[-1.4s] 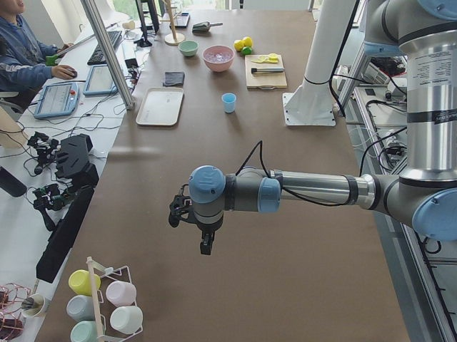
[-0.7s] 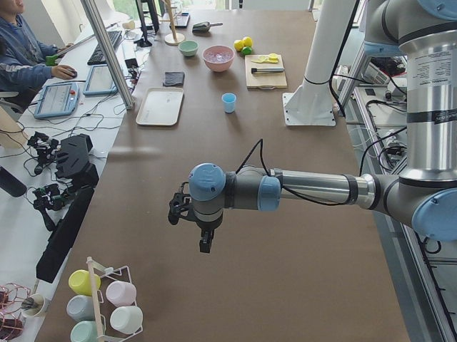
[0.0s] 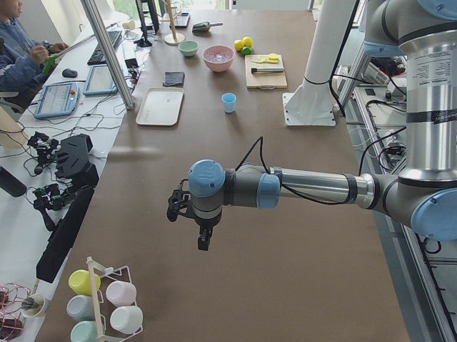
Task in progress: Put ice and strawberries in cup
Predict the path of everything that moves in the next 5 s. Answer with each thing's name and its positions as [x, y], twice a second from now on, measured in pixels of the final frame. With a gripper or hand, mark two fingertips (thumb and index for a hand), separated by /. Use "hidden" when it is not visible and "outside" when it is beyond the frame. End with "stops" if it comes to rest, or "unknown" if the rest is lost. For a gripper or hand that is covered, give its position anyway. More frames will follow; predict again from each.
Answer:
hand on the right: [61, 46]/[68, 46] [59, 48]/[65, 48] [57, 50]/[62, 50] [55, 51]/[59, 52] [55, 51]/[60, 52] [55, 51]/[60, 52] [56, 51]/[60, 52] [56, 46]/[61, 47] [57, 41]/[62, 43] [55, 41]/[61, 44] [52, 46]/[57, 49]
robot's left gripper: [206, 246]/[211, 220] [192, 235]/[201, 210] [184, 223]/[196, 200] [186, 213]/[198, 191] stops
robot's right gripper: [230, 1]/outside [226, 1]/outside [223, 2]/outside [216, 15]/[216, 11] [213, 39]/[214, 33] [217, 53]/[218, 46] [219, 56]/[219, 50] [218, 57]/[218, 52] [217, 57]/[217, 52] [215, 55]/[215, 53] [209, 53]/[209, 51]

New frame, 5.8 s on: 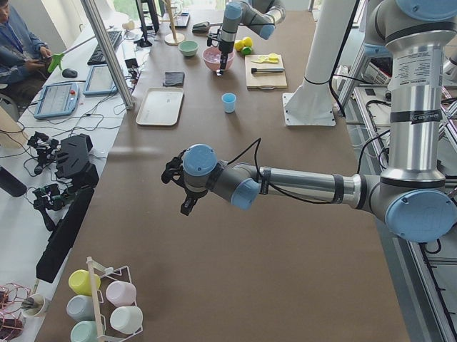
clear ice cube: [218, 72] [222, 80] [226, 88] hidden hidden hidden hidden hidden hidden hidden hidden
hand on the left: [39, 61]/[44, 65] [41, 60]/[46, 65] [42, 60]/[47, 65] [31, 44]/[35, 45] [16, 24]/[18, 21] [23, 31]/[26, 31] [30, 38]/[33, 41] [34, 44]/[38, 47] [38, 51]/[42, 54] [42, 56]/[47, 58] [44, 55]/[49, 57]
robot's right gripper: [217, 71]/[217, 69] [224, 84]/[224, 81] [226, 90]/[227, 87] [224, 90]/[225, 83] [211, 76]/[212, 66] [204, 58]/[203, 50] [211, 53]/[209, 46] [218, 50]/[215, 44] [221, 52]/[219, 47] [223, 54]/[221, 49] [225, 54]/[222, 49]

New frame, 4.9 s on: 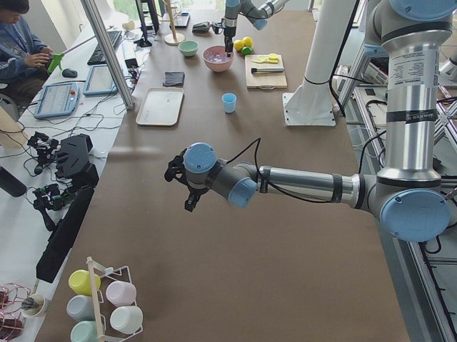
hand on the left: [44, 55]/[49, 57] [44, 55]/[49, 57] [42, 52]/[47, 55] [34, 44]/[38, 47] [29, 38]/[32, 42] outside [7, 14]/[9, 11] [28, 42]/[32, 43] [42, 57]/[48, 59] [46, 63]/[51, 65] [45, 71]/[49, 72]

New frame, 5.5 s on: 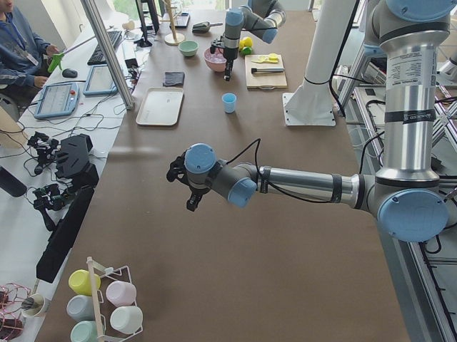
hand on the left: [44, 78]/[47, 80] [44, 78]/[47, 80] [44, 78]/[47, 80] [44, 76]/[48, 79] [45, 73]/[49, 76] [46, 70]/[50, 74] [47, 64]/[51, 69] [47, 54]/[53, 58] stops
robot's right gripper: [224, 78]/[225, 75] [224, 92]/[225, 89] [225, 93]/[226, 89] [224, 87]/[226, 78] [216, 69]/[217, 61] [215, 57]/[214, 50] [216, 52]/[212, 46] [217, 51]/[212, 45] [216, 52]/[213, 47] [217, 54]/[214, 50] [217, 55]/[214, 51]

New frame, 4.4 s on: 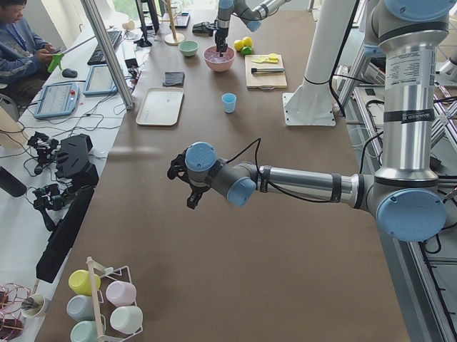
clear ice cube: [221, 58] [221, 58] [220, 57] [218, 56] [217, 55] [218, 63] [223, 79] [227, 90] hidden hidden hidden
robot's left gripper: [195, 204]/[206, 184] [195, 204]/[206, 184] [195, 204]/[206, 184] [195, 204]/[206, 184] [195, 204]/[206, 184] [196, 202]/[206, 182] [196, 202]/[206, 182] [196, 202]/[206, 182] [195, 200]/[206, 181] [185, 178]/[197, 159] [184, 167]/[194, 149]
robot's right gripper: [217, 54]/[214, 49] [217, 55]/[214, 51] [217, 55]/[215, 52] [216, 53]/[215, 51] [212, 49]/[211, 48] [214, 64]/[215, 62] [225, 83]/[226, 81] [226, 91]/[228, 89] [225, 86]/[229, 79] [213, 64]/[215, 55] [207, 32]/[206, 24]

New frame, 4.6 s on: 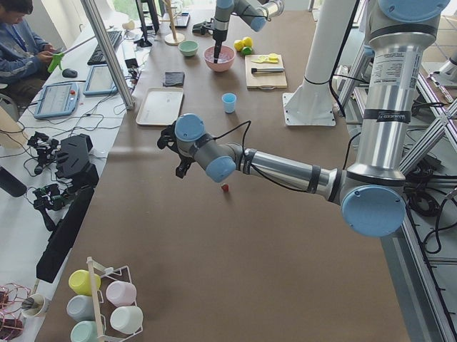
robot's left gripper: [182, 170]/[193, 151] [185, 168]/[195, 150] [188, 166]/[196, 148] [194, 177]/[202, 159] [204, 190]/[211, 173] [214, 193]/[221, 177] [218, 193]/[224, 180] [220, 192]/[225, 181] [221, 185]/[224, 179] [218, 153]/[220, 148] [224, 111]/[226, 106]
robot's right gripper: [210, 55]/[211, 47] [210, 23]/[207, 15] outside outside stops

